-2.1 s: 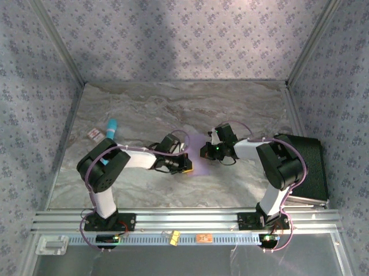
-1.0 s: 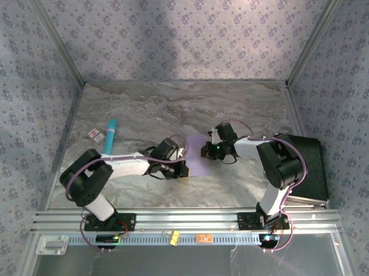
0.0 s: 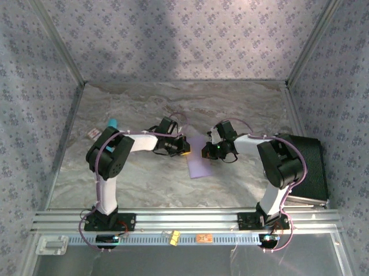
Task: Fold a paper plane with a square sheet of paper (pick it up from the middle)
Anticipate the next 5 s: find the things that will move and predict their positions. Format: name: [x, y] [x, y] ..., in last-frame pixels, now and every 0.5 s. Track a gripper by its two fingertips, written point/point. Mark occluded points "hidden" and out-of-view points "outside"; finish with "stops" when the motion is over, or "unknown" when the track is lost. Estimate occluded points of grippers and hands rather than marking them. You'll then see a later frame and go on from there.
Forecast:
robot's left gripper: [190, 152]/[190, 151] [190, 151]/[190, 151] [190, 147]/[190, 147] [190, 147]/[190, 147] [187, 143]/[187, 143] [187, 140]/[187, 140] [186, 137]/[186, 137] [185, 137]/[186, 137] [182, 137]/[183, 136] [195, 144]/[196, 144] [195, 148]/[196, 147]
robot's right gripper: [202, 156]/[202, 156] [202, 156]/[202, 156] [202, 156]/[202, 156] [203, 156]/[203, 156] [203, 156]/[203, 156] [204, 156]/[204, 156] [204, 155]/[204, 155] [204, 157]/[204, 157] [203, 152]/[206, 154] [211, 161]/[216, 163] [207, 165]/[213, 169]

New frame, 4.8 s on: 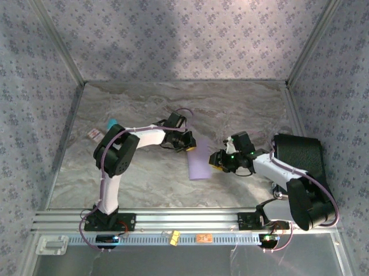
robot's left gripper: [195, 147]/[196, 147] [194, 149]/[195, 149] [194, 149]/[194, 149] [194, 149]/[194, 149] [194, 149]/[194, 149] [194, 149]/[194, 149] [194, 149]/[195, 148] [194, 149]/[196, 147] [188, 140]/[195, 138] [176, 142]/[184, 141] [176, 143]/[184, 142]
robot's right gripper: [209, 163]/[213, 166] [205, 170]/[212, 173] [206, 170]/[213, 174] [206, 172]/[213, 176] [204, 171]/[210, 174] [202, 159]/[208, 163] [202, 159]/[207, 162] [203, 161]/[206, 162] [203, 162]/[204, 162] [203, 158]/[204, 159] [203, 156]/[203, 156]

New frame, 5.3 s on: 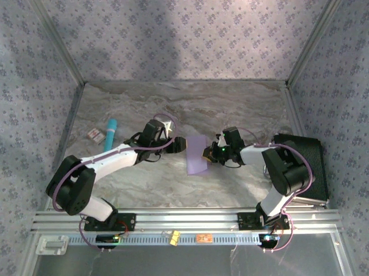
robot's left gripper: [175, 145]/[185, 144] [188, 151]/[199, 155] [198, 159]/[210, 170] [201, 160]/[211, 171] [201, 161]/[209, 170] [202, 163]/[206, 167] [200, 166]/[202, 167] [195, 160]/[196, 161] stops
robot's right gripper: [202, 156]/[202, 156] [203, 151]/[204, 152] [204, 152]/[204, 153] [204, 153]/[204, 153] [204, 153]/[205, 153] [204, 152]/[205, 153] [205, 151]/[207, 153] [209, 154]/[212, 157] [202, 159]/[203, 160] stops

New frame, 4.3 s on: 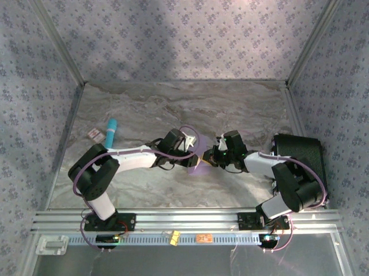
robot's right gripper: [201, 158]/[202, 159] [201, 159]/[201, 159] [201, 159]/[201, 159] [201, 158]/[201, 159] [201, 158]/[201, 159] [201, 158]/[201, 159] [204, 165]/[205, 165] [210, 166]/[210, 166] [207, 162]/[208, 162] stops

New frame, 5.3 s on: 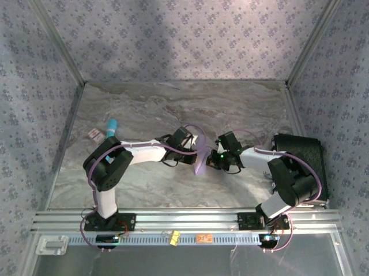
robot's right gripper: [207, 164]/[207, 164] [207, 164]/[207, 164] [207, 164]/[207, 164] [207, 164]/[207, 164] [207, 164]/[207, 164] [207, 164]/[208, 164] [207, 164]/[208, 164] [207, 164]/[208, 165] [208, 164]/[208, 164] [203, 157]/[203, 157] [197, 157]/[198, 157]

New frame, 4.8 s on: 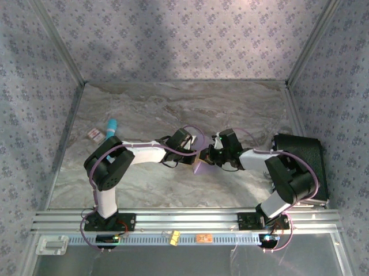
robot's left gripper: [194, 159]/[194, 159] [194, 159]/[194, 159] [194, 159]/[194, 159] [194, 159]/[194, 159] [193, 159]/[193, 159] [193, 159]/[193, 159] [193, 159]/[193, 159] [193, 159]/[193, 159] [192, 158]/[195, 158] [192, 152]/[192, 152] [200, 165]/[200, 165]
robot's right gripper: [198, 157]/[198, 157] [199, 160]/[199, 160] [200, 154]/[200, 154] [204, 157]/[204, 157] [203, 150]/[203, 150] [207, 151]/[207, 151] [210, 144]/[210, 144] [200, 155]/[200, 156] [201, 159]/[201, 159] stops

